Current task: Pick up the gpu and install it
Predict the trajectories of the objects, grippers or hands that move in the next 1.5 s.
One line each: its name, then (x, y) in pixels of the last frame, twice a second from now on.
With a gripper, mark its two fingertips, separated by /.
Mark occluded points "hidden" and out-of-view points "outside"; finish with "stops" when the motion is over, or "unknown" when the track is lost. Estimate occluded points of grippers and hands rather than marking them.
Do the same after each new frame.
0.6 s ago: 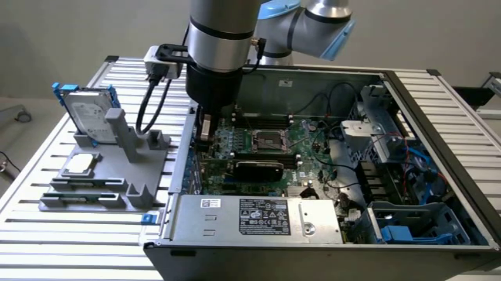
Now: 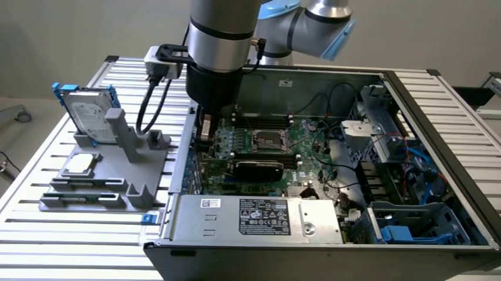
gripper: (204, 149)/(203, 150) (205, 148)/(205, 148) (210, 146)/(210, 146) (219, 145)/(219, 146)

